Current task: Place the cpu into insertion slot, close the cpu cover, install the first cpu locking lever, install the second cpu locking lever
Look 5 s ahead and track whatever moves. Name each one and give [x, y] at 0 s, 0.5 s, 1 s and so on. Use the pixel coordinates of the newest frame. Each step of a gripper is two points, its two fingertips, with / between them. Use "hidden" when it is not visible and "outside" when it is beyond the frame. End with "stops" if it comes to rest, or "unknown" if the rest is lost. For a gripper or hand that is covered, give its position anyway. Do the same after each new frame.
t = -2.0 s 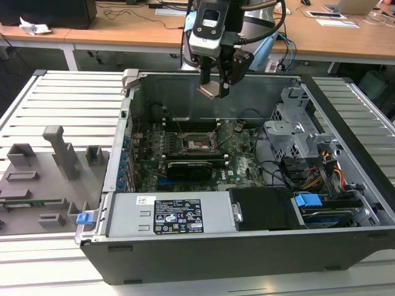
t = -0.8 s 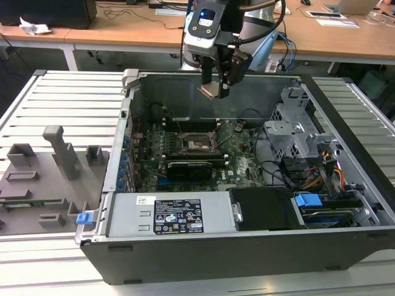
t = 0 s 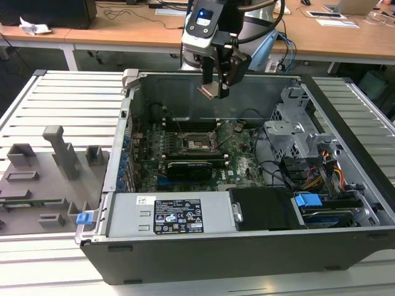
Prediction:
silver CPU chip: [210, 90] [211, 90] [211, 91] [211, 92] [211, 93] [210, 95] [210, 96] [210, 97] stops
gripper: [221, 98]/[208, 87] [221, 99]/[208, 87] [221, 99]/[209, 87] [220, 101]/[209, 89] [220, 102]/[209, 90] [220, 104]/[209, 92] [220, 105]/[209, 93] stops

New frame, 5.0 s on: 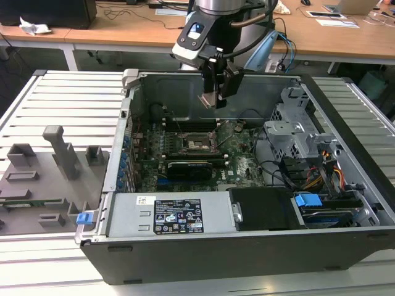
silver CPU chip: [210, 100] [210, 100] [210, 101] [209, 102] [209, 103] [209, 104] [209, 105] [209, 106] stops
gripper: [219, 108]/[209, 96] [219, 109]/[209, 97] [219, 110]/[209, 97] [219, 111]/[209, 98] [218, 111]/[209, 99] [218, 112]/[209, 99] [218, 113]/[209, 100] [218, 114]/[209, 102] stops

